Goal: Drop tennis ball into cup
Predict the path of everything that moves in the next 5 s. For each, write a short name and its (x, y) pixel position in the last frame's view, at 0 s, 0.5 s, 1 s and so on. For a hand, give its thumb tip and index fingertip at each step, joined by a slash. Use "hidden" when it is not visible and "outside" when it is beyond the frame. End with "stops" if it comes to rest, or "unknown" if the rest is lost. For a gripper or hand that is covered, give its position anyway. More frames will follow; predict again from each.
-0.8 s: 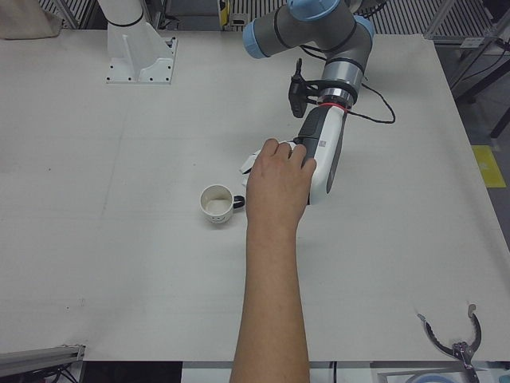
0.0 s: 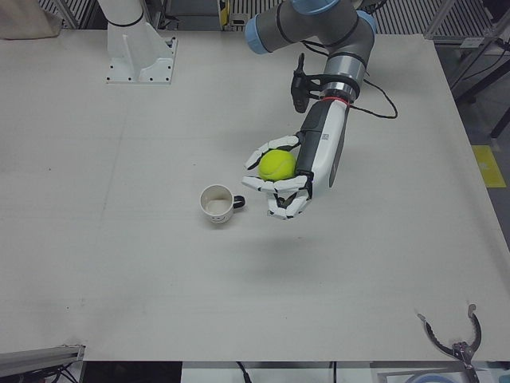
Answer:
yellow tennis ball: (277, 166) (279, 162) (281, 158) (282, 156) (285, 154) (288, 153) (290, 151) (294, 150) (263, 153) (232, 157) (217, 160)
white robot hand: (246, 168)/(242, 181) (248, 165)/(244, 177) (249, 161)/(246, 172) (251, 158)/(247, 169) (254, 157)/(251, 168) (257, 156)/(254, 167) (258, 155)/(255, 166) (261, 154)/(259, 164) (235, 154)/(231, 164) (210, 155)/(202, 164) (197, 157)/(188, 166)

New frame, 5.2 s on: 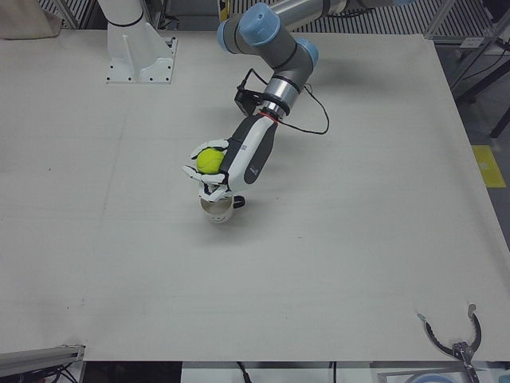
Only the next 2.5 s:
yellow tennis ball: (210, 161) (206, 161) (209, 175) (214, 193) (218, 206) (218, 207)
white robot hand: (191, 158)/(182, 168) (188, 157)/(178, 167) (193, 154)/(187, 180) (200, 150)/(199, 196) (216, 143)/(231, 207) (252, 126)/(309, 206)

